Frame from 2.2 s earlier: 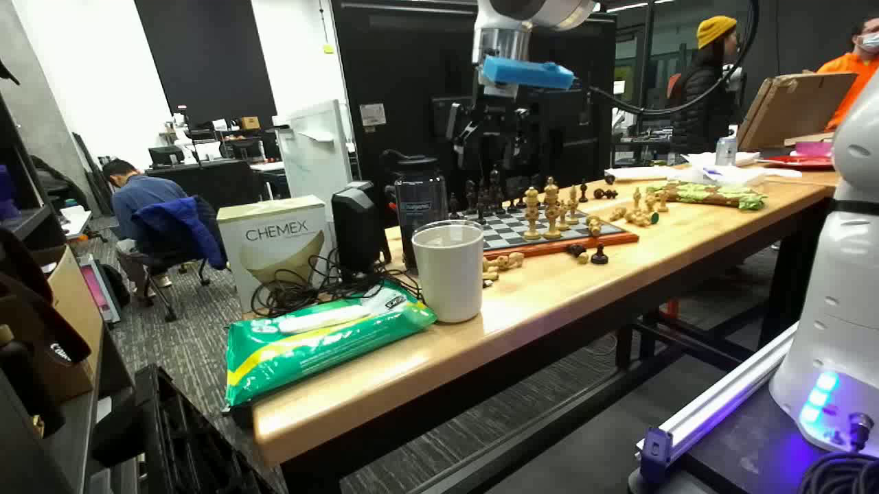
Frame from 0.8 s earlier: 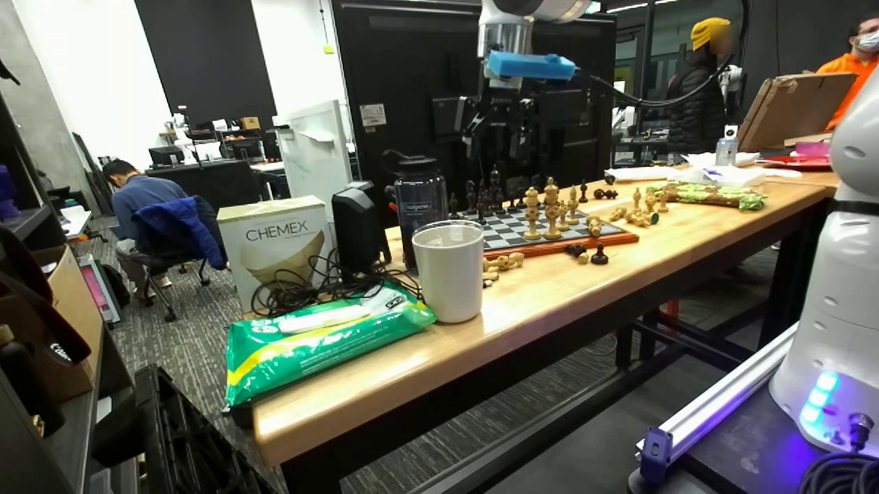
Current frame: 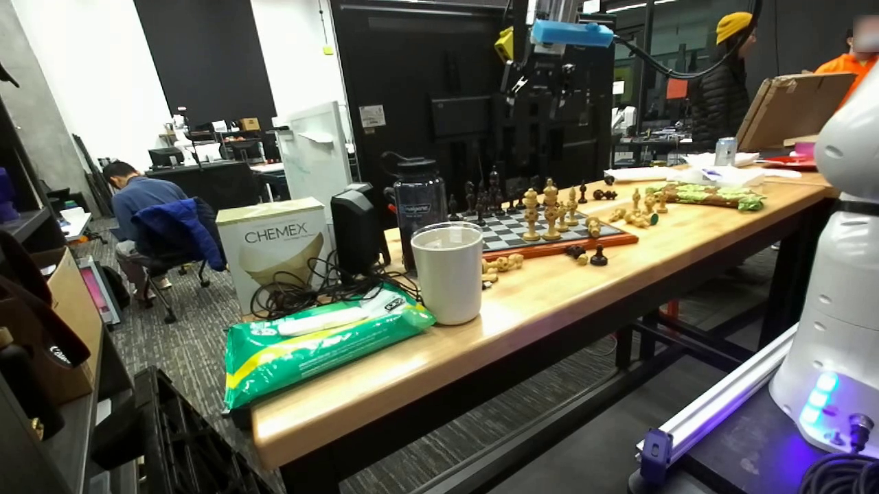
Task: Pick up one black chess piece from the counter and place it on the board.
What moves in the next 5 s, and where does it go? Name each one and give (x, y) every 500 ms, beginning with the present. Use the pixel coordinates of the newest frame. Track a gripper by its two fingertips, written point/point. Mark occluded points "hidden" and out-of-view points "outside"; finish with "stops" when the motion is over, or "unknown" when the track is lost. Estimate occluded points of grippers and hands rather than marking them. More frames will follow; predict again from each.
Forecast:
gripper: (551, 120)/(514, 120) (550, 122)/(513, 122) (558, 127)/(524, 129) (561, 128)/(528, 131) (562, 129)/(529, 132) (576, 132)/(543, 134) (587, 135)/(555, 137) (592, 138)/(560, 139) (594, 140)/(561, 142) (605, 153)/(573, 154) (606, 161)/(574, 162)

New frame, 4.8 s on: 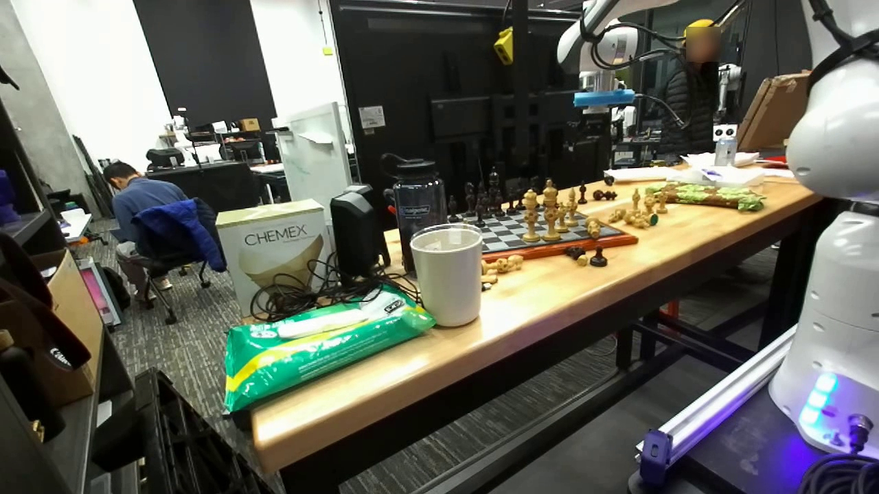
black chess piece: (582, 193) (582, 193) (582, 193) (582, 193) (582, 193) (582, 193) (582, 193) (583, 193) (580, 182) (574, 165) (569, 159)
gripper: (607, 159)/(575, 160) (606, 164)/(575, 165) (608, 173)/(577, 174) (608, 174)/(577, 176) (603, 183)/(573, 185) (600, 187)/(570, 189) (591, 192)/(576, 193) (589, 193)/(582, 193) (586, 184)/(578, 185) (582, 165)/(575, 166) (577, 157)/(569, 157)

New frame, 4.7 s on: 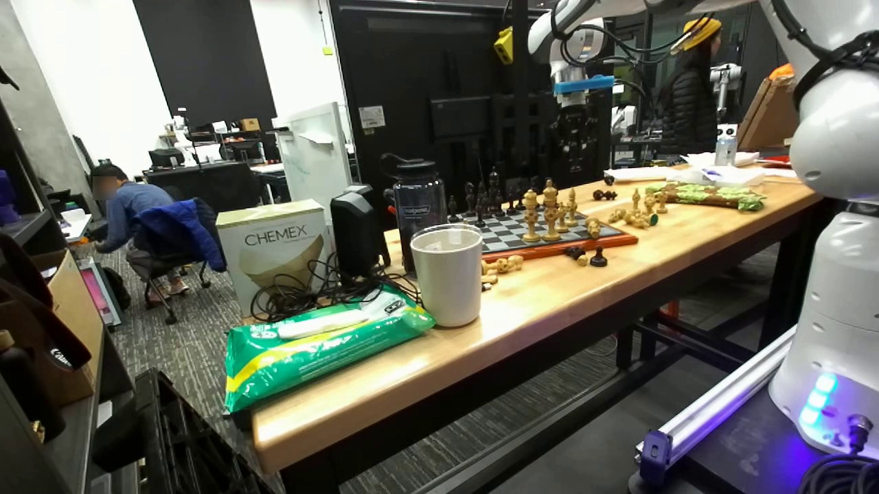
black chess piece: (571, 158) (567, 160) (560, 170) (551, 178) (544, 185) (540, 189) (540, 192) stops
gripper: (580, 159)/(573, 160) (574, 157)/(566, 158) (568, 167)/(561, 168) (561, 176)/(555, 176) (554, 185)/(548, 185) (549, 188)/(543, 188) (545, 188)/(540, 189) (548, 193)/(543, 194) stops

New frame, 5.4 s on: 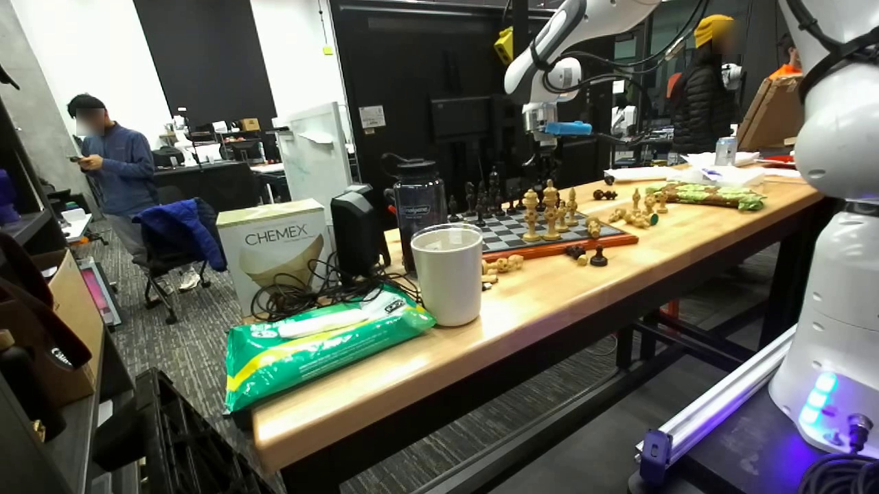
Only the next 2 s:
gripper: (548, 198)/(543, 199) (551, 197)/(540, 199) (559, 186)/(538, 191) (568, 167)/(544, 173) (573, 150)/(547, 156)

